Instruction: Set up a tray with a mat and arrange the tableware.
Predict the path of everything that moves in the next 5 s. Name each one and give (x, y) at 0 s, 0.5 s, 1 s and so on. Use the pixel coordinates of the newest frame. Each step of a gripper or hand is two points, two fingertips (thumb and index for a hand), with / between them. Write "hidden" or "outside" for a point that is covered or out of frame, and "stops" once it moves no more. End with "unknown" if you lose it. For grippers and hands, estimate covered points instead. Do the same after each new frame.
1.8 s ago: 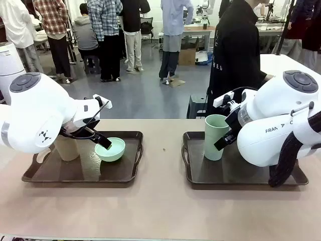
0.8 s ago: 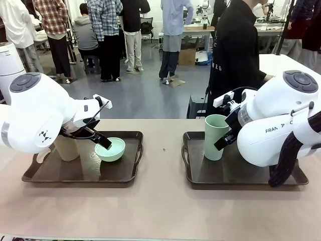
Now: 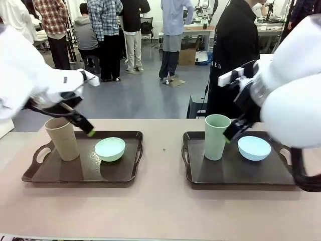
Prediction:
beige cloth mat: hidden hidden (274, 61) (269, 66) (264, 70) (231, 73) (191, 76) (152, 79) (130, 87) (112, 93) (96, 99)
hand on the left: outside (274, 67)/(276, 70) (267, 65)/(269, 68) (263, 65)/(263, 69) (258, 64)/(257, 70) (222, 66)/(219, 71) (184, 67)/(184, 71) (149, 68)/(152, 71) (126, 75)/(131, 77) (104, 82)/(110, 83) (84, 89)/(89, 89)
hand on the right: outside outside (275, 52)/(280, 52) (269, 56)/(274, 58) (263, 60)/(268, 64) (237, 66)/(241, 70) (199, 71)/(202, 75) (162, 77)/(164, 81) (140, 86)/(142, 90) (124, 92)/(127, 96) (110, 95)/(116, 99)
robot's left gripper: (90, 134)/(73, 121) (79, 137)/(61, 124) (82, 140)/(64, 127) (69, 158)/(50, 151) (72, 146)/(57, 145) (84, 126)/(78, 145) (51, 102)/(42, 127) (62, 107)/(55, 131) (60, 108)/(53, 132) (27, 105)/(20, 133) (39, 110)/(31, 137)
robot's right gripper: (249, 127)/(229, 141) (263, 130)/(240, 143) (257, 137)/(235, 148) (266, 153)/(241, 155) (264, 147)/(248, 143) (318, 138)/outside (320, 148)/outside outside outside outside outside

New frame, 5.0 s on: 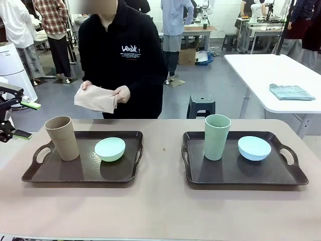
beige cloth mat: (96, 99) (97, 101) (96, 101) (96, 100) (97, 96) (100, 88) (102, 83) (104, 85) (109, 83) (114, 81) (113, 82)
hand on the left: (84, 89)/(89, 89) (82, 93)/(84, 93) (82, 94)/(83, 93) (81, 93)/(83, 92) (83, 83)/(81, 84) (90, 69)/(88, 74) (97, 63)/(97, 69) (101, 64)/(100, 70) (104, 62)/(104, 69) (107, 61)/(109, 69) (106, 61)/(108, 69)
hand on the right: (110, 95)/(116, 99) (113, 95)/(119, 99) (113, 95)/(119, 99) (113, 94)/(119, 98) (115, 95)/(119, 100) (111, 82)/(112, 89) (103, 66)/(104, 73) (103, 63)/(105, 68) (106, 60)/(108, 65) (110, 56)/(111, 61) (108, 59)/(109, 63)
robot's left gripper: (39, 110)/(31, 137) (39, 110)/(31, 137) (39, 110)/(31, 137) (39, 110)/(31, 137) (39, 110)/(31, 137) (15, 93)/(7, 110) outside outside outside (10, 100)/(18, 93) (19, 117)/(36, 108)
robot's right gripper: outside outside outside outside outside (307, 116)/(304, 84) (267, 88)/(253, 54) (221, 98)/(196, 75) (172, 109)/(140, 93) (154, 126)/(121, 120) (134, 121)/(102, 124)

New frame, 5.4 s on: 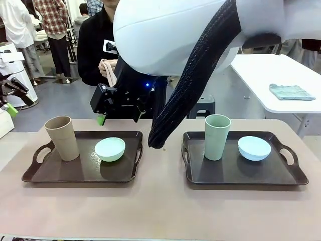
beige cloth mat: (112, 82) (113, 83) hidden hidden (108, 84) (107, 84) (109, 78) (102, 69) (105, 69) (107, 68) (107, 70)
hand on the left: (104, 62)/(107, 69) (106, 61)/(106, 70) outside outside (95, 66)/(99, 71) (86, 66)/(89, 72) (78, 57)/(82, 64) (90, 42)/(93, 49) (103, 48)/(104, 54) (107, 58)/(107, 63) (107, 62)/(106, 67)
hand on the right: (106, 61)/(107, 65) (110, 60)/(106, 64) outside outside outside outside (155, 63)/(154, 69) outside (108, 51)/(109, 57) (111, 49)/(111, 55) (111, 50)/(111, 56)
robot's left gripper: (16, 115)/(32, 105) (1, 121)/(23, 109) outside/(21, 122) (2, 139)/(25, 124) (16, 136)/(33, 121) (34, 142)/(47, 128) (35, 144)/(49, 130) (42, 145)/(56, 131) (54, 146)/(66, 133) (58, 146)/(70, 133) (59, 147)/(73, 135)
robot's right gripper: (134, 121)/(102, 123) (141, 123)/(109, 123) (144, 137)/(115, 138) (126, 144)/(97, 143) (131, 145)/(104, 144) (133, 148)/(107, 148) (136, 148)/(110, 148) (137, 145)/(113, 148) (132, 149)/(109, 152) (131, 144)/(109, 146) (136, 145)/(116, 146)

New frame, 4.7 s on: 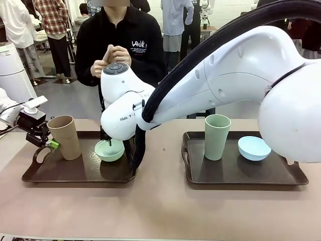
tall tan cup: (65, 138) (65, 138) (64, 138) (63, 137) (59, 132) (51, 120) (45, 100) stops
mint green bowl: (110, 149) (110, 147) (109, 146) (108, 142) (101, 133) (95, 123) (97, 116) (96, 113) stops
beige cloth mat: (108, 68) (106, 71) (105, 75) (105, 79) (110, 85) (113, 93) (100, 84) (93, 106) (85, 140) (82, 167) (82, 166)
hand on the left: (108, 62)/(107, 67) (106, 62)/(105, 66) (105, 61)/(103, 65) (103, 61)/(101, 65) (99, 64)/(99, 68) (93, 68)/(93, 74) (58, 52)/(59, 59) outside (28, 141)/(24, 148) (14, 169)/(3, 178) (51, 136)/(45, 143)
hand on the right: (112, 48)/(112, 53) (110, 52)/(111, 57) (107, 56)/(109, 61) (105, 59)/(108, 65) outside outside outside outside (138, 135)/(143, 141) (118, 157)/(124, 166) (137, 134)/(145, 141)
robot's left gripper: (59, 146)/(72, 134) (59, 147)/(73, 135) (60, 146)/(72, 135) (67, 142)/(69, 140) (58, 144)/(70, 133) (47, 129)/(60, 116) (42, 114)/(56, 96) stops
robot's right gripper: (134, 142)/(112, 144) (130, 148)/(122, 148) (126, 148)/(126, 148) (125, 144)/(124, 144) (122, 140)/(120, 140) (115, 123)/(114, 123) (119, 115)/(117, 115) stops

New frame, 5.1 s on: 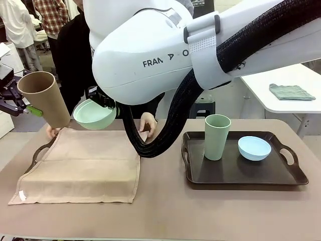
tall tan cup: (44, 99) (44, 99) (45, 107) (47, 116) (53, 129) (55, 131) (65, 139) (67, 139) stops
mint green bowl: (95, 114) (95, 114) (100, 118) (105, 124) (110, 137) (113, 139) (115, 149) (111, 151) stops
hand on the left: (59, 130)/(53, 137) (70, 120)/(65, 126) (84, 114)/(82, 119) (100, 107)/(100, 113) (106, 114)/(106, 118) (111, 113)/(111, 117) (120, 110)/(119, 115) outside (172, 95)/(171, 101) outside (235, 101)/(231, 106)
hand on the right: (141, 130)/(149, 137) (148, 122)/(152, 126) outside outside outside outside outside outside outside outside (227, 99)/(231, 101)
robot's left gripper: (42, 114)/(56, 96) (42, 114)/(56, 96) (42, 114)/(56, 96) (44, 129)/(57, 112) (48, 140)/(62, 125) (52, 144)/(66, 129) (61, 150)/(73, 136) (64, 149)/(75, 135) (62, 149)/(75, 133) (62, 148)/(72, 135) (48, 151)/(58, 138)
robot's right gripper: (118, 113)/(116, 113) (118, 113)/(116, 113) (118, 113)/(116, 113) (125, 123)/(123, 123) (127, 135)/(126, 135) (132, 139)/(131, 139) (129, 147)/(128, 147) (127, 151)/(126, 152) (135, 150)/(115, 153) (133, 141)/(113, 144) (133, 129)/(107, 134)

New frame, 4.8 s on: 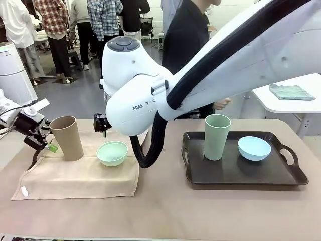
light blue cloth mat: (291, 92) (291, 92) hidden hidden hidden hidden hidden (290, 68) (279, 72) (262, 75) (249, 78)
hand on the left: (226, 102)/(222, 108) (248, 98)/(244, 104) outside outside outside outside outside outside outside (256, 67)/(255, 74) (241, 71)/(238, 77)
hand on the right: (227, 99)/(231, 101) outside outside outside outside outside outside outside outside (261, 64)/(268, 67) (253, 68)/(258, 71)
robot's left gripper: (57, 150)/(67, 138) (34, 145)/(40, 131) (51, 119)/(40, 109) (65, 112)/(52, 103) (66, 112)/(54, 104) (66, 112)/(54, 104) (68, 115)/(54, 109) (42, 117)/(21, 108) (44, 109)/(30, 110) (17, 94)/(23, 109) (23, 89)/(28, 108)
robot's right gripper: (131, 131)/(106, 135) (145, 127)/(117, 132) (158, 110)/(125, 113) (171, 119)/(135, 121) (169, 116)/(133, 117) (169, 116)/(133, 117) (179, 116)/(141, 115) (232, 129)/(191, 124) (251, 109)/(220, 87) (308, 110)/(300, 74) (315, 107)/(309, 69)

